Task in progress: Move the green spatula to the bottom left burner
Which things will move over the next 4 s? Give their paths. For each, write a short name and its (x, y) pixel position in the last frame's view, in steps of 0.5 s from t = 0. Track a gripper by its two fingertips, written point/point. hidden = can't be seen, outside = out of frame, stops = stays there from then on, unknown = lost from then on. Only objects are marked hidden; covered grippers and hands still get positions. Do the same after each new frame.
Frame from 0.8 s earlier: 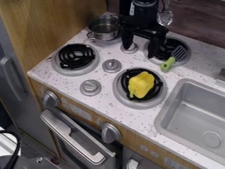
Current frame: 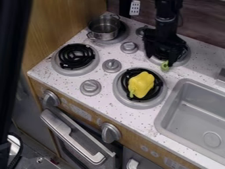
green-handled spatula: (174, 58) (174, 58) (178, 60) (179, 61) (163, 48) (131, 43) (102, 44) (91, 45) (89, 48)
black robot gripper: (149, 58)/(170, 67) (162, 60)/(180, 69) (167, 64)/(181, 71) (169, 67)/(177, 72) (154, 54)/(161, 59) (122, 49)/(130, 53) (92, 50)/(100, 54) (81, 50)/(89, 55) (79, 54)/(87, 58)

